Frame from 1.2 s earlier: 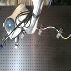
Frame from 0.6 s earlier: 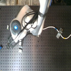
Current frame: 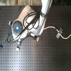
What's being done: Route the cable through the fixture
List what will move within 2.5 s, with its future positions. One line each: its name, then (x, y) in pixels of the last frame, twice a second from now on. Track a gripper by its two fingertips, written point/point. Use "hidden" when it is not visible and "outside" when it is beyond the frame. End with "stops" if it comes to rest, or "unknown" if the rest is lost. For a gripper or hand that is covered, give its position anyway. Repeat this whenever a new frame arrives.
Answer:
robot's right gripper: (26, 32)/(27, 32) (25, 31)/(26, 31) (25, 31)/(26, 31) (25, 30)/(25, 30) (24, 29)/(25, 30) (24, 29)/(25, 30)

